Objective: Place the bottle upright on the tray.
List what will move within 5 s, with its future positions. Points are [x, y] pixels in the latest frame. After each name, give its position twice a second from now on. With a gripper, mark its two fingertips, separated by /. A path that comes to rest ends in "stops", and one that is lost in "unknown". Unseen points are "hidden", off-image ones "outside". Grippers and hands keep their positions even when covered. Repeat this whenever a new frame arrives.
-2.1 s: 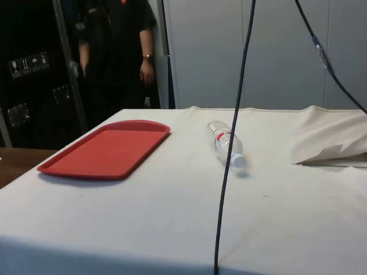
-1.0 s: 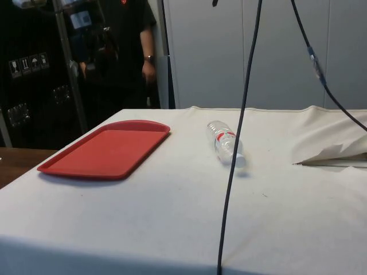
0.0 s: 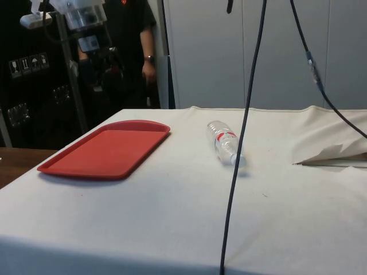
black two-finger gripper: [117, 96]/[100, 102] [117, 94]/[101, 101] [120, 93]/[104, 101] [126, 94]/[112, 103] [137, 96]/[124, 107] [151, 95]/[141, 107] [165, 94]/[158, 106] [178, 93]/[173, 105] [189, 94]/[187, 106] [197, 96]/[199, 107] [203, 98]/[209, 108]

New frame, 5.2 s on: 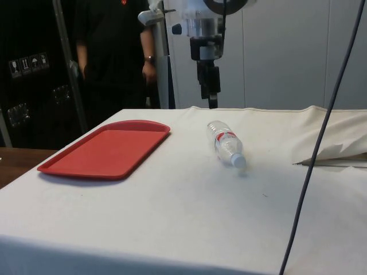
black two-finger gripper: [205, 99]/[213, 108] [208, 100]/[220, 108] [208, 100]/[224, 109] [209, 101]/[227, 109] [208, 103]/[230, 110] [208, 105]/[232, 111] [207, 107]/[234, 111] [205, 108]/[235, 111] [203, 109]/[234, 112] [201, 109]/[233, 111] [198, 109]/[232, 110]

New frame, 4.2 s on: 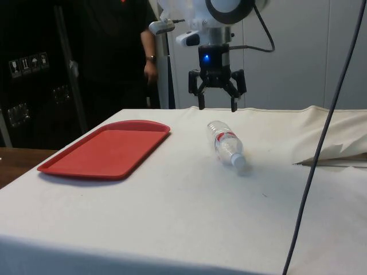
black two-finger gripper: [202, 109]/[234, 112] [200, 109]/[233, 111] [198, 109]/[232, 110] [196, 108]/[231, 109] [195, 109]/[231, 109] [196, 109]/[232, 107] [198, 110]/[234, 106] [201, 111]/[235, 105] [202, 113]/[236, 106] [205, 119]/[239, 111] [207, 125]/[242, 117]

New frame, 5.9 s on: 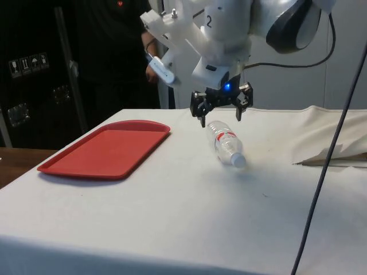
black two-finger gripper: [204, 127]/[239, 121] [203, 129]/[239, 123] [205, 130]/[240, 125] [206, 132]/[240, 128] [206, 134]/[239, 131] [207, 137]/[240, 137] [209, 143]/[242, 143] [210, 143]/[242, 144] [210, 143]/[242, 144] [209, 144]/[241, 145] [209, 147]/[241, 147]

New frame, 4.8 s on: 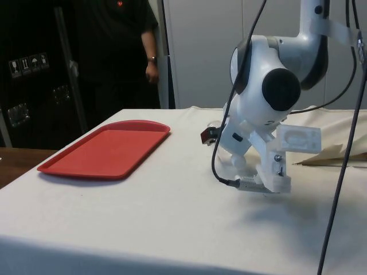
clear plastic water bottle: [225, 143] [225, 143] [221, 134] [217, 126] [211, 114] [200, 99] [187, 89] [175, 84] [166, 81] [158, 79] [153, 77]
black two-finger gripper: [208, 145]/[241, 146] [209, 149]/[241, 149] [207, 139]/[236, 140] [204, 130]/[230, 131] [199, 117]/[223, 119] [187, 102]/[211, 104] [174, 92]/[199, 93] [163, 88]/[188, 88] [155, 85]/[179, 85] [148, 83]/[171, 84] [143, 81]/[165, 84]

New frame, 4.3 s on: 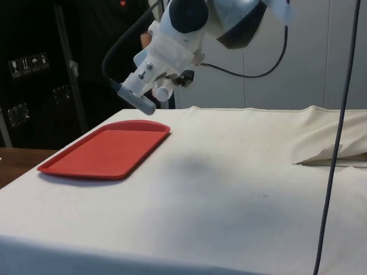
clear plastic water bottle: [161, 79] [155, 78] [149, 76] [143, 75] [139, 75] [135, 75] [131, 76] [127, 76] [124, 77] [121, 78] [119, 79]
black two-finger gripper: [150, 83]/[174, 84] [145, 82]/[168, 84] [140, 80]/[162, 84] [135, 79]/[156, 84] [132, 79]/[150, 85] [130, 79]/[144, 87] [127, 78]/[139, 89] [125, 78]/[133, 91] [122, 79]/[129, 92] [120, 80]/[125, 93] [117, 81]/[122, 94]

